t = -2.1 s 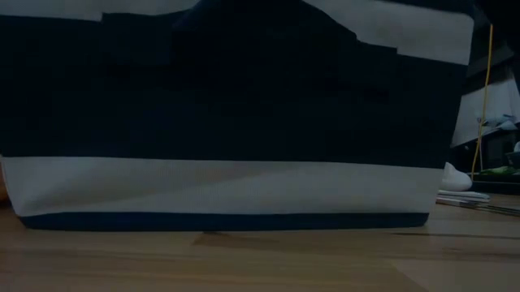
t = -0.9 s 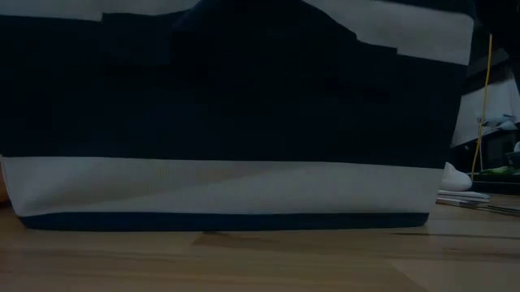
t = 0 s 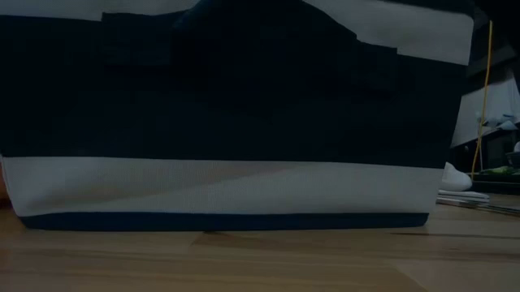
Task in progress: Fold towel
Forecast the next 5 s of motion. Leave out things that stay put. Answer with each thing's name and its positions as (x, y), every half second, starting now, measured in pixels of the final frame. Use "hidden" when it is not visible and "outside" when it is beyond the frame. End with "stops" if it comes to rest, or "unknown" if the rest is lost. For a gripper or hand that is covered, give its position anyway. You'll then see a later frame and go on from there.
navy and white striped fabric basket: (227, 109) (243, 110) stops

